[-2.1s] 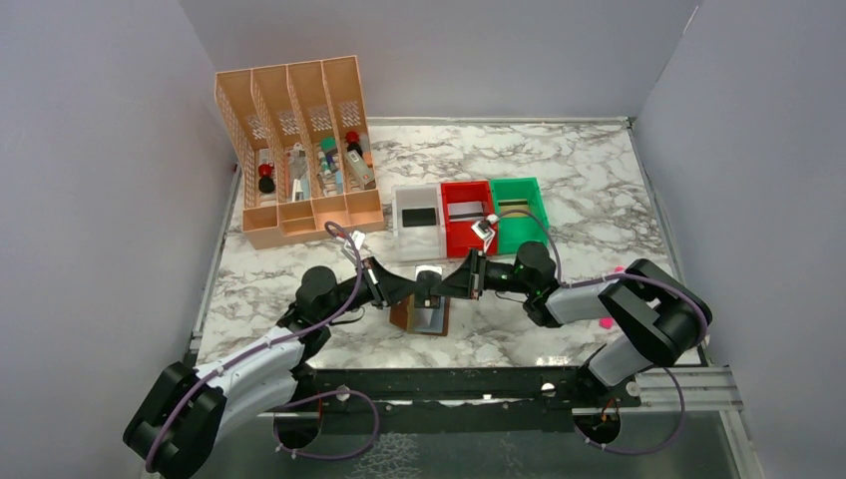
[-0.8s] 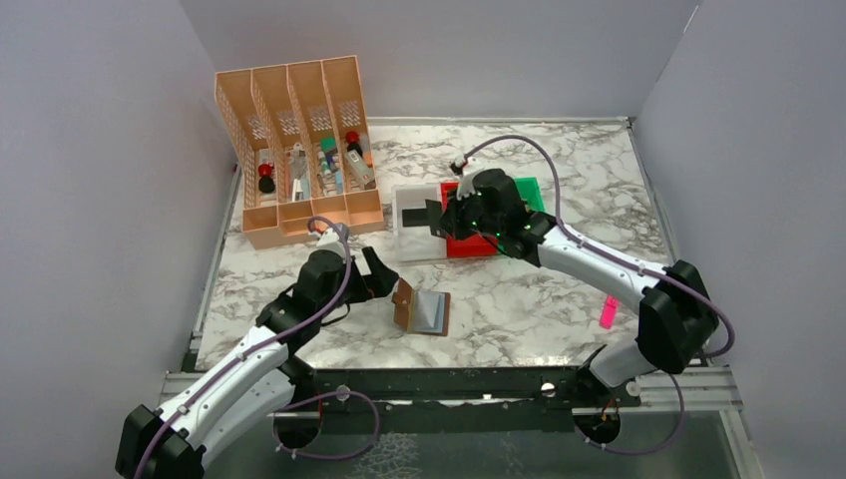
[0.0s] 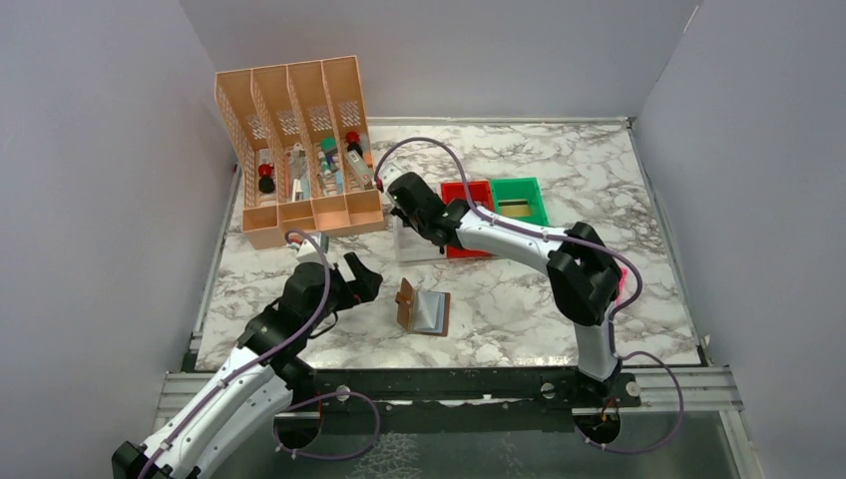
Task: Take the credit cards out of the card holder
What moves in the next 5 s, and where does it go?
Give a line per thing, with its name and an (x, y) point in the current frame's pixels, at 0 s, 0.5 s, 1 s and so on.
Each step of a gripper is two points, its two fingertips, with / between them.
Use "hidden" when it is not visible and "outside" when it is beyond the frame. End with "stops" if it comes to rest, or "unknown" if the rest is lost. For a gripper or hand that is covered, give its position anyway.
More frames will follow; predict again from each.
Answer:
robot's left gripper: (347, 284)/(379, 276) (341, 284)/(373, 275) (339, 284)/(371, 274) (339, 283)/(370, 273) (339, 283)/(370, 272) (339, 284)/(370, 273) (339, 284)/(371, 273) (346, 284)/(378, 274) (370, 288)/(401, 285) (377, 293)/(406, 290) (378, 292)/(408, 290)
robot's right gripper: (422, 212)/(422, 212) (416, 212)/(416, 211) (416, 211)/(417, 209) (421, 212)/(422, 210) (421, 216)/(422, 213) (423, 214)/(423, 213) (421, 222)/(425, 211) (421, 209)/(433, 197) (453, 302)/(468, 299) (434, 315)/(444, 316) (423, 317)/(432, 318)

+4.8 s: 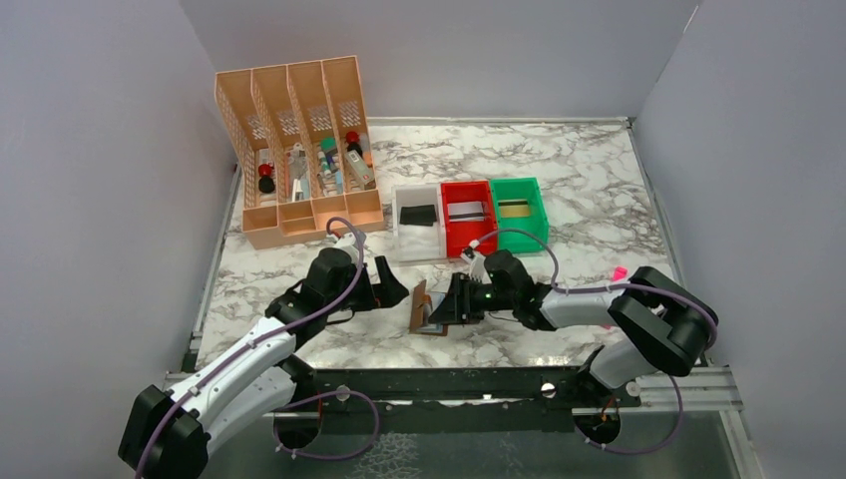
brown card holder: (428, 311) (422, 312) (422, 312) (422, 311) (417, 305) (415, 303) (414, 302) (414, 300) (414, 297) (418, 307) (418, 309)
robot's left gripper: (378, 294)/(407, 291) (378, 290)/(408, 287) (376, 289)/(404, 286) (379, 287)/(401, 286) (373, 291)/(398, 289) (372, 287)/(396, 288) (378, 275)/(393, 278) (386, 284)/(390, 284) (391, 284)/(391, 284) (393, 305)/(393, 305) (391, 307)/(391, 307)
robot's right gripper: (429, 319)/(439, 321) (410, 309)/(419, 309) (400, 305)/(411, 303) (398, 298)/(408, 296) (389, 282)/(398, 282) (390, 284)/(399, 283) (392, 283)/(402, 282) (394, 283)/(404, 282) (400, 281)/(414, 279) (426, 309)/(441, 311) (430, 316)/(444, 321)

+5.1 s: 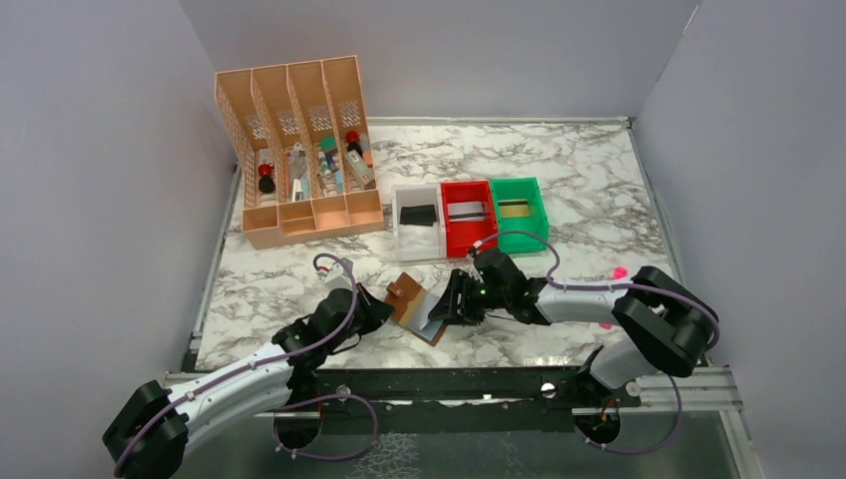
robot's left gripper: (391, 306)/(391, 306) (391, 306)/(391, 306) (391, 307)/(391, 307) (393, 306)/(393, 306) (394, 306)/(394, 306) (394, 306)/(394, 306) (394, 305)/(394, 305) (393, 309)/(398, 307) (375, 295)/(401, 290) (394, 296)/(398, 296) (402, 303)/(403, 303)
robot's right gripper: (430, 316)/(443, 321) (428, 312)/(441, 317) (423, 308)/(434, 311) (423, 308)/(435, 310) (428, 294)/(442, 293) (429, 302)/(446, 299) (428, 301)/(447, 296) (409, 302)/(420, 298) (406, 303)/(416, 300) stops

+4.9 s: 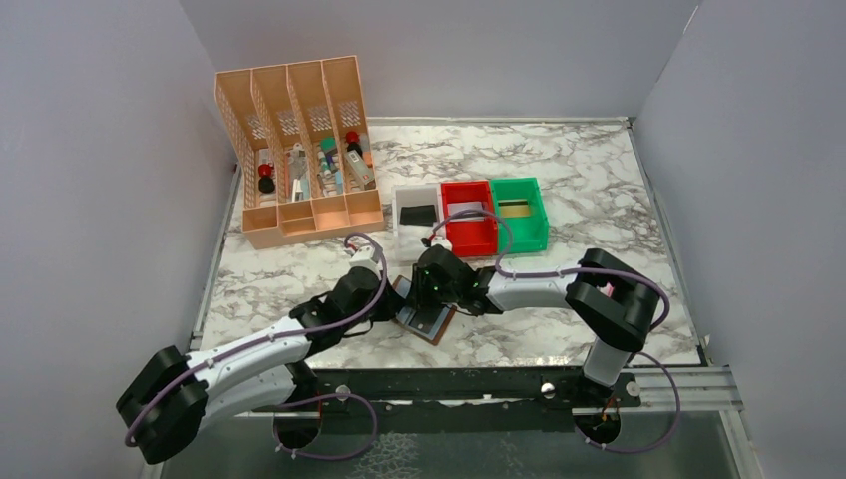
brown card holder: (420, 310) (423, 316) (420, 316) (414, 318) (407, 320) (403, 319) (403, 319) (400, 319) stops
black credit card: (427, 316) (427, 327) (424, 327) (420, 324) (417, 320) (414, 318) (413, 318) (410, 318) (408, 317) stops
robot's left gripper: (404, 300)/(404, 300) (407, 303)/(407, 303) (410, 305)/(410, 305) (410, 309)/(411, 309) (405, 311)/(412, 310) (395, 309)/(405, 309) (393, 314)/(400, 313) (393, 315)/(400, 314) (394, 314)/(401, 313) (398, 313)/(399, 313) (393, 314)/(393, 314)
robot's right gripper: (406, 304)/(414, 303) (417, 307)/(429, 306) (430, 332)/(445, 332) (425, 318)/(438, 318) (421, 304)/(431, 304) (419, 302)/(429, 301) (416, 301)/(427, 300) (418, 315)/(426, 315) (420, 315)/(423, 315) stops

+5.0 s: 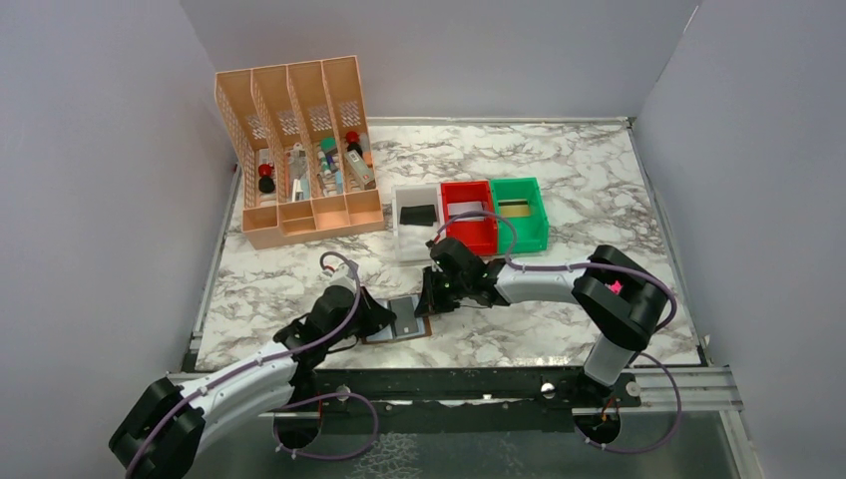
robot's right gripper: (419, 312)/(420, 312) (418, 311)/(419, 311) (418, 312)/(418, 312) (417, 312)/(418, 312) (416, 311)/(417, 311) (416, 311)/(417, 311) (417, 309)/(423, 308) (406, 320)/(413, 317) stops

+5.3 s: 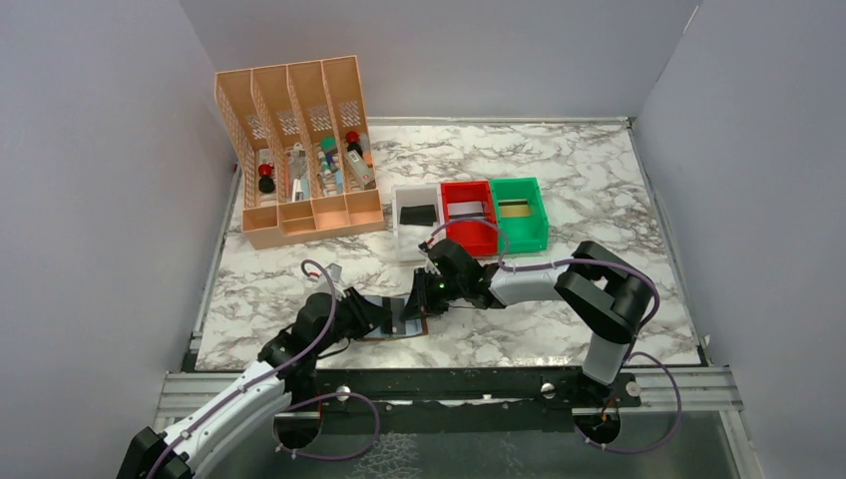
black credit card: (393, 315) (390, 313) (385, 305) (388, 291) (403, 284) (408, 286) (409, 283) (410, 282) (413, 281) (417, 269) (423, 238)
robot's left gripper: (386, 314)/(390, 312) (389, 315)/(389, 315) (377, 307)/(377, 307) (385, 291)/(385, 291) (400, 285)/(400, 285) (406, 289)/(406, 289) (403, 281)/(403, 281) (405, 284)/(405, 284) (405, 283)/(406, 283) (390, 286)/(409, 281) (375, 286)/(401, 281)
robot's right gripper: (403, 317)/(406, 317) (405, 316)/(408, 316) (411, 309)/(414, 309) (408, 297)/(419, 295) (404, 299)/(420, 295) (412, 292)/(418, 291) (417, 290)/(423, 291) (415, 285)/(420, 286) (419, 285)/(419, 285) (422, 269)/(422, 269) (432, 217)/(433, 217)

